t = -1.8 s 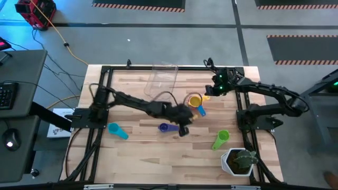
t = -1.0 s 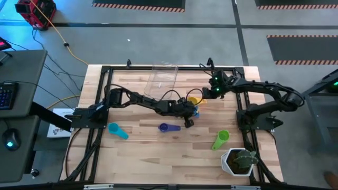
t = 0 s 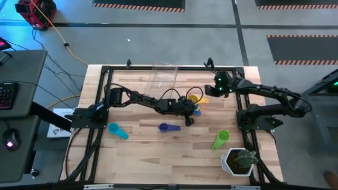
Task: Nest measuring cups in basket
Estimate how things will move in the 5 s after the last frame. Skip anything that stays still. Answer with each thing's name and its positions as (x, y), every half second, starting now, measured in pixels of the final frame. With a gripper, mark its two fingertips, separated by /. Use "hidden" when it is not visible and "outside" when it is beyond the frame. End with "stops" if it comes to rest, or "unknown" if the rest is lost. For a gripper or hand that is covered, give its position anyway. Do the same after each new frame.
green measuring cup: (221, 139) (221, 139) (221, 139) (221, 139) (221, 139) (221, 139) (221, 139) (221, 139) (221, 139) (216, 133) (211, 126)
robot's left gripper: (195, 111)/(195, 111) (195, 111)/(195, 111) (196, 111)/(196, 111) (197, 110)/(197, 110) (195, 113)/(195, 113) (185, 122)/(185, 122) (174, 115)/(174, 115) (172, 110)/(172, 110) stops
robot's right gripper: (206, 95)/(206, 95) (203, 98)/(203, 98) (201, 105)/(201, 105) (198, 109)/(198, 109) (202, 107)/(202, 107) (207, 106)/(207, 106) (203, 113)/(204, 113) (220, 131)/(220, 131) (221, 133)/(221, 133) (210, 128)/(210, 128) (207, 136)/(207, 136)

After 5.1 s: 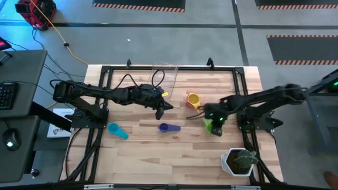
green measuring cup: (209, 125) (210, 127) (211, 126) (211, 126) (211, 127) (212, 127) (205, 115) (198, 102) stops
robot's left gripper: (173, 108)/(173, 108) (173, 107)/(173, 107) (174, 107)/(174, 107) (174, 107)/(174, 107) (174, 107)/(174, 107) (172, 106)/(172, 106) (168, 91)/(168, 91) stops
robot's right gripper: (212, 129)/(212, 129) (216, 125)/(218, 125) (217, 125)/(222, 124) (215, 129)/(220, 126) (215, 133)/(218, 130) (215, 134)/(215, 134) (203, 113)/(203, 113) (204, 105)/(204, 105) (200, 104)/(200, 103) (204, 100)/(205, 99) (213, 108)/(213, 107)

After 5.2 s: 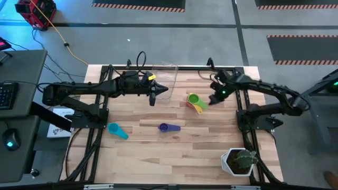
robot's left gripper: (168, 88)/(168, 88) (168, 87)/(168, 87) (167, 89)/(167, 89) (164, 93)/(164, 93) (159, 97)/(159, 97) (155, 101)/(155, 101) (147, 121)/(147, 122) (131, 130)/(131, 137) (124, 128)/(124, 135) (120, 133)/(120, 140) (118, 136)/(117, 138)
robot's right gripper: (209, 105)/(209, 105) (207, 100)/(207, 100) (204, 108)/(204, 108) (203, 111)/(203, 111) (202, 113)/(202, 113) (207, 115)/(207, 115) (211, 111)/(211, 111) (207, 111)/(207, 111) (204, 111)/(204, 111) stops

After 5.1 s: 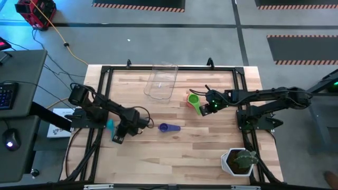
teal measuring cup: (112, 128) (111, 126) (111, 126) (111, 126) (111, 126) (115, 128) (134, 121) (170, 102) hidden hidden hidden
robot's left gripper: (118, 136)/(118, 137) (125, 132)/(125, 132) (123, 128)/(123, 128) (116, 124)/(119, 128) (115, 122)/(119, 126) (121, 126)/(121, 126) (139, 128)/(139, 128) (170, 104)/(170, 104) (191, 102)/(191, 102) (191, 99)/(191, 100) (192, 99)/(192, 102)
robot's right gripper: (203, 111)/(203, 111) (203, 111)/(203, 111) (203, 110)/(203, 110) (203, 110)/(203, 110) (203, 110)/(203, 110) (203, 110)/(203, 110) (199, 109)/(199, 109) (203, 89)/(203, 89) (210, 81)/(210, 81) (208, 82)/(208, 82) (207, 82)/(207, 82)

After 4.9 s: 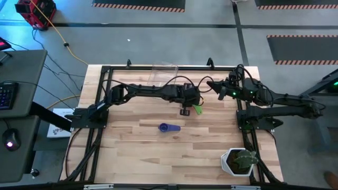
teal measuring cup: hidden (192, 97) (192, 97) (191, 97) (191, 98) (190, 98) (190, 101) (192, 105) (194, 104) stops
robot's left gripper: (192, 99)/(191, 101) (190, 92)/(190, 98) (186, 83)/(186, 83) (187, 87)/(187, 87) (183, 91)/(183, 91) (184, 88)/(184, 88) (183, 100)/(183, 100) (189, 112)/(189, 112) (195, 114)/(195, 114) (191, 112)/(191, 112) (195, 112)/(195, 112)

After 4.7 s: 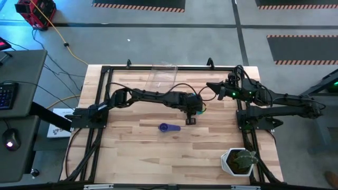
purple measuring cup: (168, 128) (168, 128) (168, 128) (168, 128) (168, 128) (168, 128) (168, 128) (168, 128) (162, 130) (163, 124) (164, 118)
robot's left gripper: (195, 112)/(195, 112) (190, 112)/(190, 112) (194, 97)/(194, 97) (178, 95)/(178, 95) (168, 98)/(168, 98) (160, 111)/(160, 112) (160, 119)/(161, 125) (161, 124)/(162, 129) (158, 124)/(158, 124) (156, 106)/(156, 106) (160, 105)/(160, 105)
robot's right gripper: (207, 83)/(207, 83) (207, 85)/(207, 85) (208, 104)/(208, 104) (202, 109)/(202, 109) (207, 110)/(207, 110) (201, 104)/(201, 104) (202, 105)/(202, 105) (202, 104)/(202, 104) (202, 104)/(202, 104) (185, 106)/(186, 106) (175, 115)/(175, 116)

